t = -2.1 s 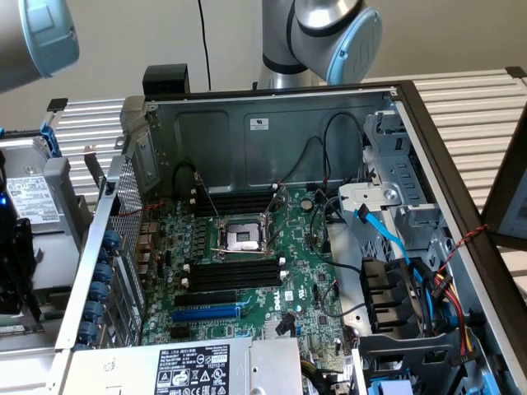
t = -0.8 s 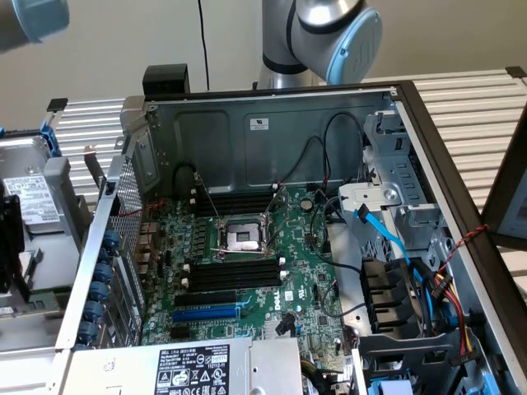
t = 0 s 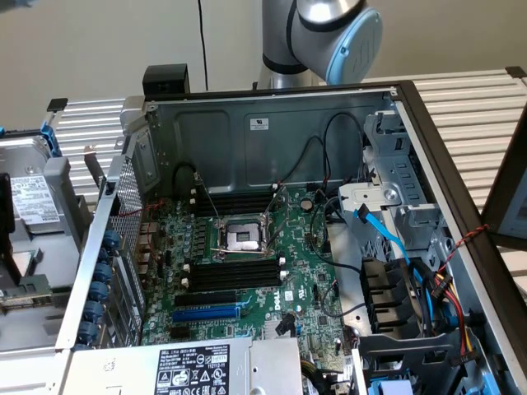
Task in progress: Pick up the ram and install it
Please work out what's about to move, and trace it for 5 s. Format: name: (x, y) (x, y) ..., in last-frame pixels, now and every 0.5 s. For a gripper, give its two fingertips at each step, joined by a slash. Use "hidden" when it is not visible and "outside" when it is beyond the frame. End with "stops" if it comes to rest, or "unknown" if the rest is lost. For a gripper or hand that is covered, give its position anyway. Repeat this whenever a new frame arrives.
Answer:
green RAM stick: (2, 290) (1, 275) (0, 259) (0, 250) hidden hidden hidden hidden hidden (0, 173) (0, 173)

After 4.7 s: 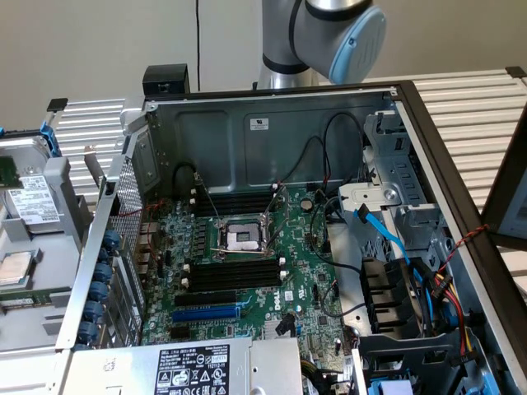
green RAM stick: (0, 173) (0, 172) (7, 171) (24, 170) (41, 168) (59, 167) (82, 165) (105, 163) (127, 161) (149, 160) (170, 157)
black two-finger gripper: outside outside (11, 168)/(14, 162) (33, 167)/(36, 161) (56, 165)/(58, 159) (78, 163)/(81, 157) (102, 161)/(104, 155) (125, 160)/(126, 154) (147, 158)/(149, 152) (171, 156)/(172, 151) (192, 154)/(193, 148)

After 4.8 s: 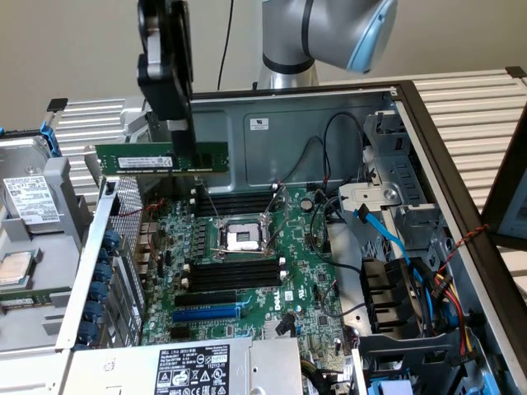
green RAM stick: (162, 159) (182, 154) (201, 150) (220, 145) (227, 140) (232, 136) (236, 131) (238, 132) (239, 140) (239, 147) (240, 155)
black two-finger gripper: (184, 156)/(185, 150) (204, 151)/(204, 145) (223, 147)/(223, 141) (242, 142)/(242, 137) (250, 138)/(250, 132) (254, 133)/(254, 127) (258, 128)/(258, 122) (259, 129)/(259, 123) (259, 137)/(259, 132) (259, 145)/(259, 139) (259, 153)/(259, 147)

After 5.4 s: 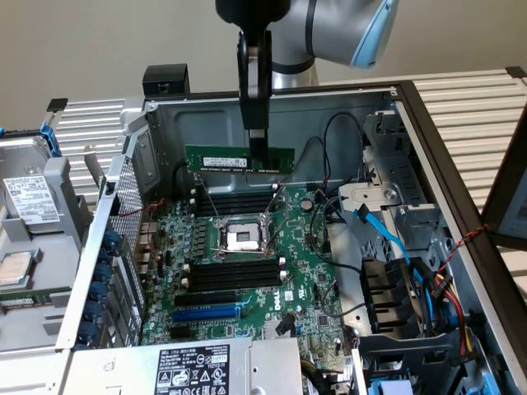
green RAM stick: (240, 160) (240, 166) (240, 172) (240, 177) (240, 184) (239, 190) (238, 197) (237, 204) (237, 211) (236, 218) (235, 223)
black two-finger gripper: (259, 159)/(259, 153) (259, 165)/(259, 160) (258, 171)/(258, 165) (258, 176)/(258, 170) (257, 183)/(257, 177) (256, 190)/(256, 184) (255, 197)/(255, 191) (255, 204)/(255, 198) (254, 210)/(254, 205) (253, 217)/(253, 211) (251, 222)/(251, 216)

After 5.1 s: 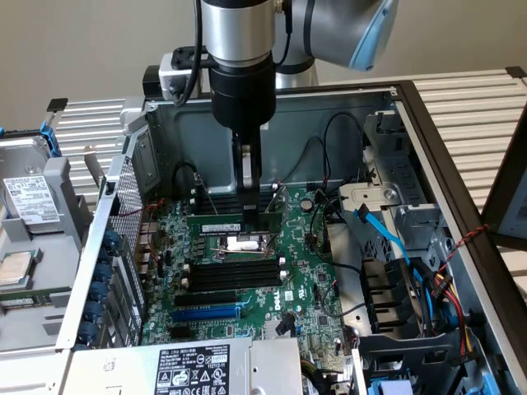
green RAM stick: (235, 225) (232, 231) (229, 236) (229, 239) (228, 243) (225, 245) (222, 247) (225, 250) (228, 254) (229, 257) (231, 260)
black two-finger gripper: (250, 223)/(250, 217) (247, 229)/(247, 223) (244, 234)/(244, 228) (244, 237)/(244, 231) (243, 241)/(243, 235) (240, 244)/(240, 238) (238, 246)/(238, 240) (240, 249)/(240, 244) (243, 253)/(243, 247) (244, 256)/(244, 250) (246, 259)/(246, 253)

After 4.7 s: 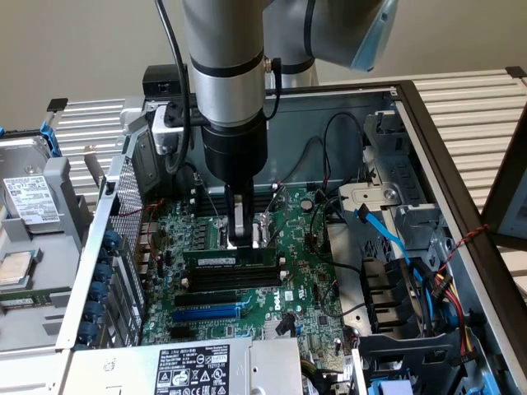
green RAM stick: (230, 258) (231, 260) (232, 262) (233, 265) (233, 267) stops
black two-finger gripper: (245, 258)/(245, 252) (246, 259)/(246, 254) (247, 261)/(247, 256) (248, 264)/(248, 258) (248, 265)/(248, 260) stops

